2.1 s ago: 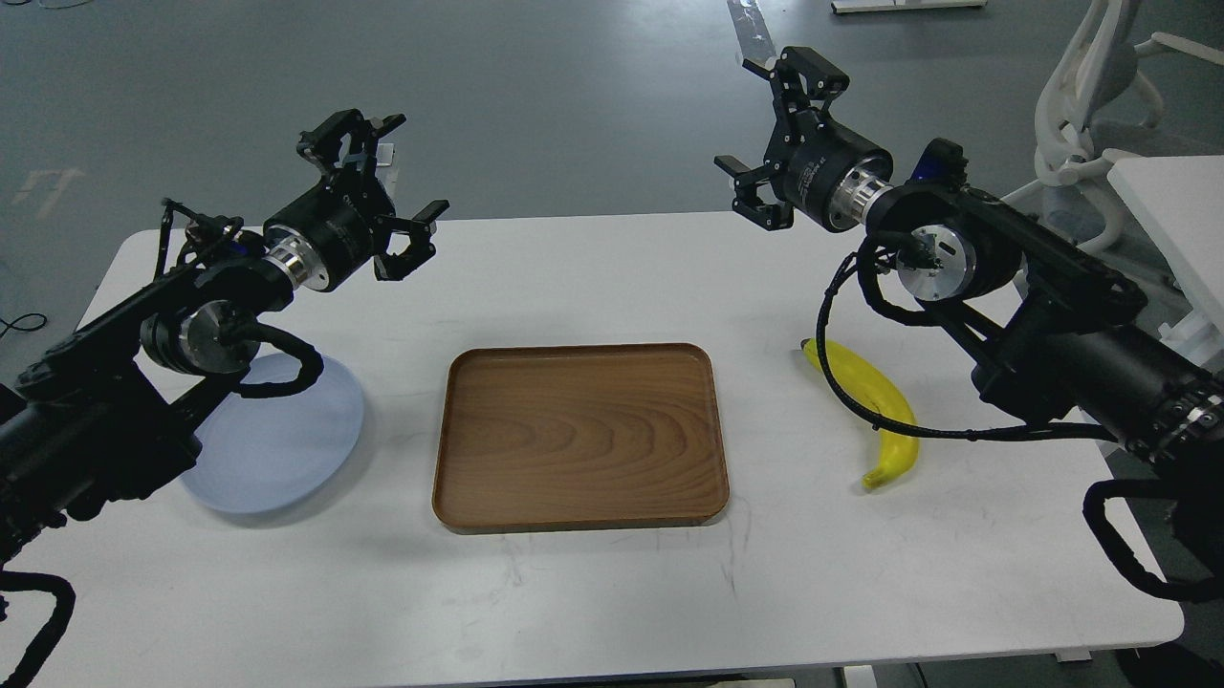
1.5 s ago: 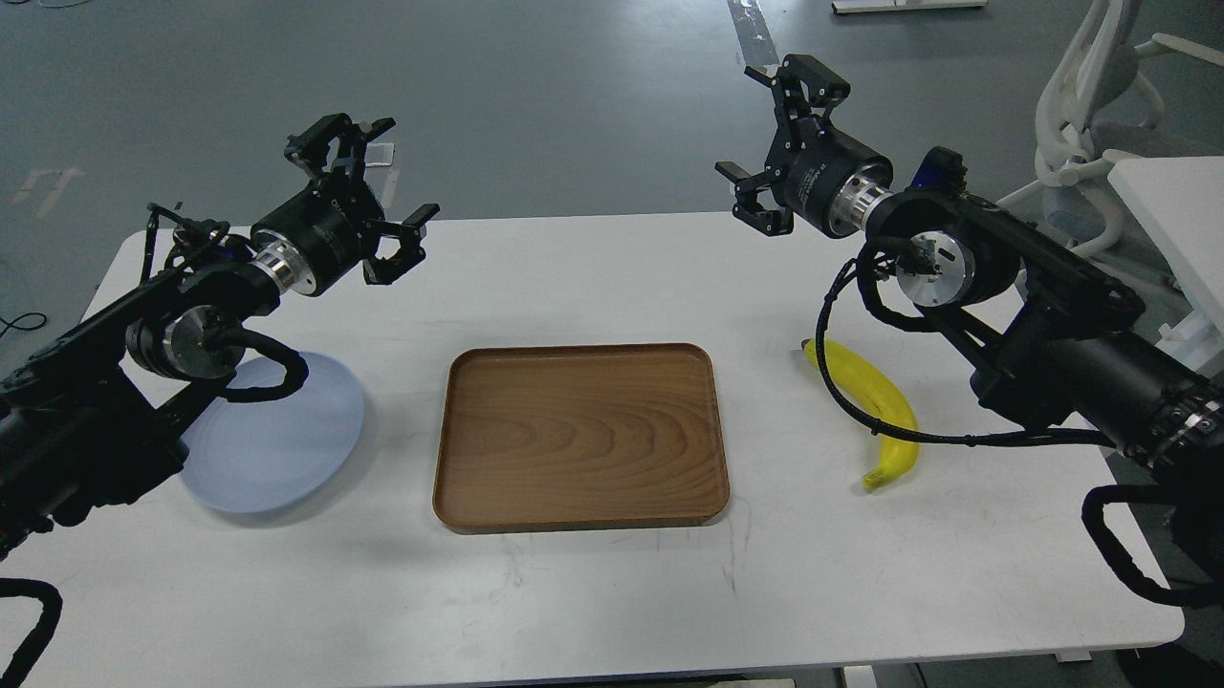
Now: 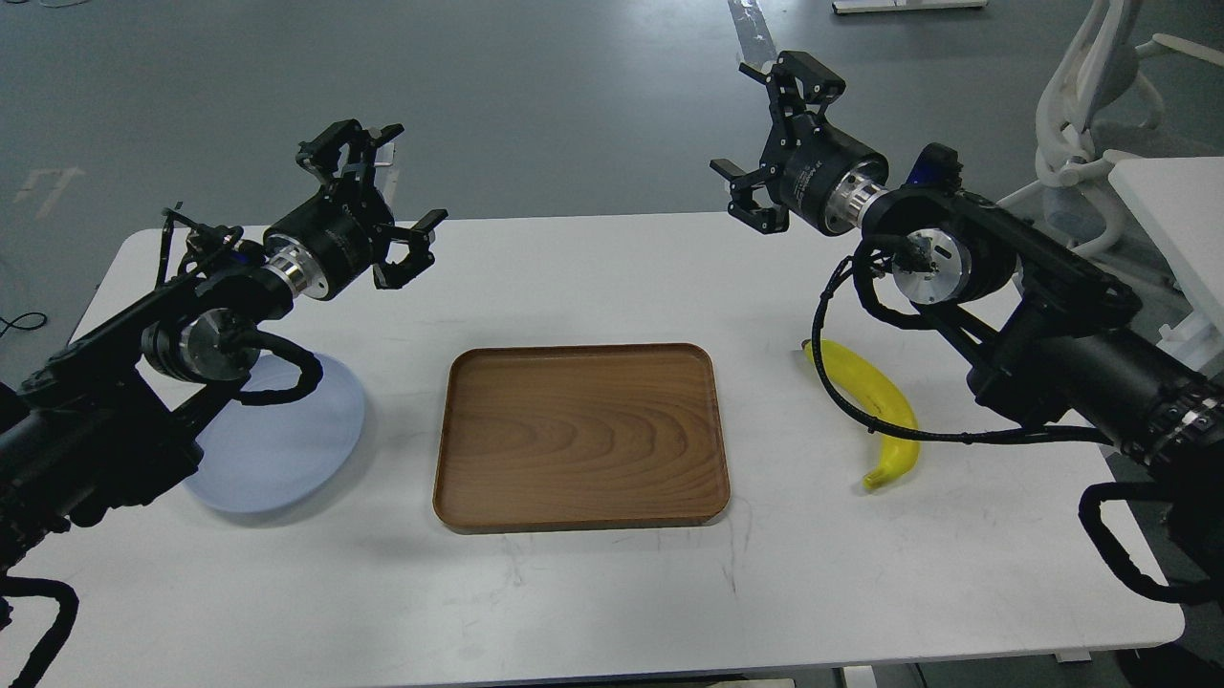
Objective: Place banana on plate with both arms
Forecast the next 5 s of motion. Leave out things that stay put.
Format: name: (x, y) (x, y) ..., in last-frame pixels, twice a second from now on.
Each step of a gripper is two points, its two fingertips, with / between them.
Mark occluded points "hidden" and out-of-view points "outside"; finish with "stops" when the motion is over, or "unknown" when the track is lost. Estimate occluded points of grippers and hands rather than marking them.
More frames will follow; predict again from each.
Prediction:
light blue plate: (272, 432) (272, 432) (272, 432) (272, 432) (272, 432) (272, 432) (272, 432) (273, 431) (311, 409) (447, 367) (582, 389)
robot's left gripper: (382, 122)/(428, 198) (378, 120)/(425, 196) (370, 122)/(418, 197) (362, 82)/(334, 129) (241, 313)/(179, 319) (220, 400)/(158, 408) (201, 421)/(167, 425) (186, 429)/(186, 429) (214, 390)/(214, 390) (375, 289)/(375, 289) (536, 350)/(536, 350)
robot's right gripper: (749, 69)/(718, 156) (745, 71)/(715, 158) (740, 78)/(711, 165) (752, 81)/(722, 167) (771, 93)/(740, 177) (774, 91)/(743, 175) (777, 90)/(746, 175) (779, 90)/(747, 175) (782, 78)/(749, 164) (805, 59)/(768, 146) (813, 53)/(774, 140)

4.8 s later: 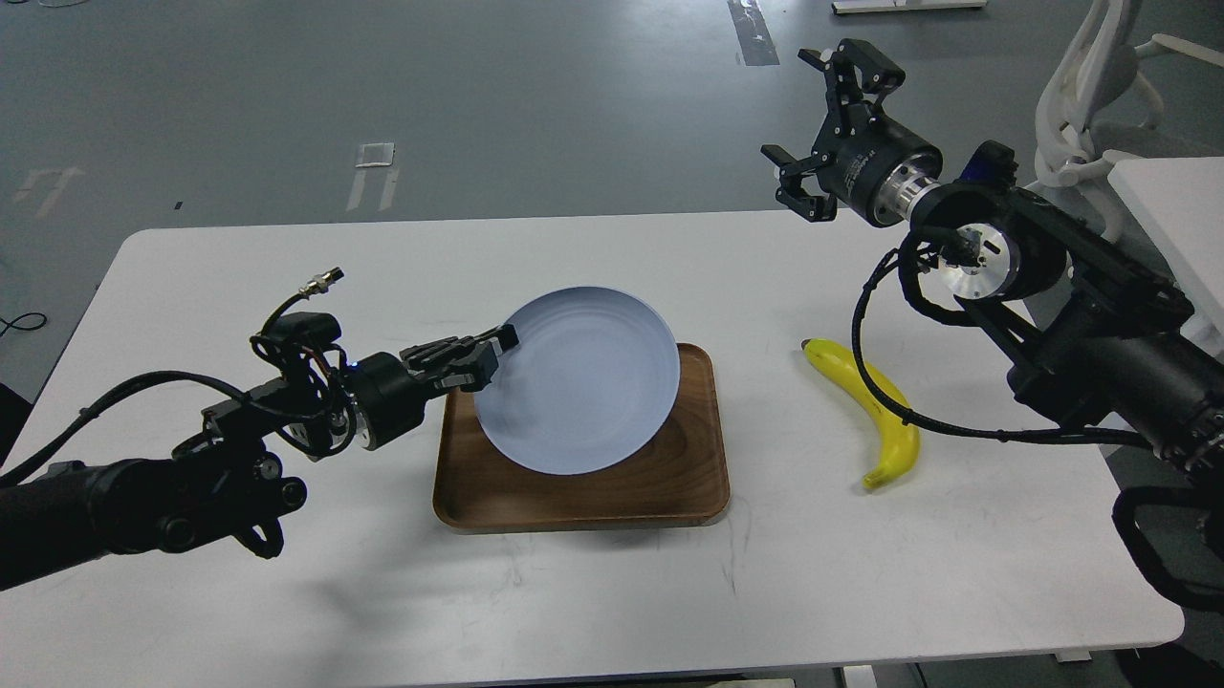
light blue plate: (576, 380) (596, 409) (601, 423) (604, 434) stops
yellow banana: (874, 405) (874, 405) (874, 405) (874, 405) (874, 405) (874, 405) (859, 391) (821, 352) (662, 372) (621, 410) (618, 424)
robot's left gripper: (513, 329)/(513, 329) (540, 356)/(540, 356) (552, 367)/(526, 362) (537, 253)/(491, 266) (386, 47)/(426, 128) (378, 75)/(428, 154) (362, 76)/(413, 154) (358, 81)/(407, 158) (340, 77)/(390, 155) (312, 69)/(365, 149) (319, 69)/(370, 149)
robot's right gripper: (809, 54)/(771, 141) (823, 54)/(784, 141) (824, 53)/(784, 140) (821, 53)/(782, 140) (814, 82)/(801, 165) (856, 303)/(917, 305) (866, 404)/(889, 398) (843, 365)/(843, 365) (667, 363)/(667, 363) (612, 425)/(647, 381) (588, 337)/(638, 307)

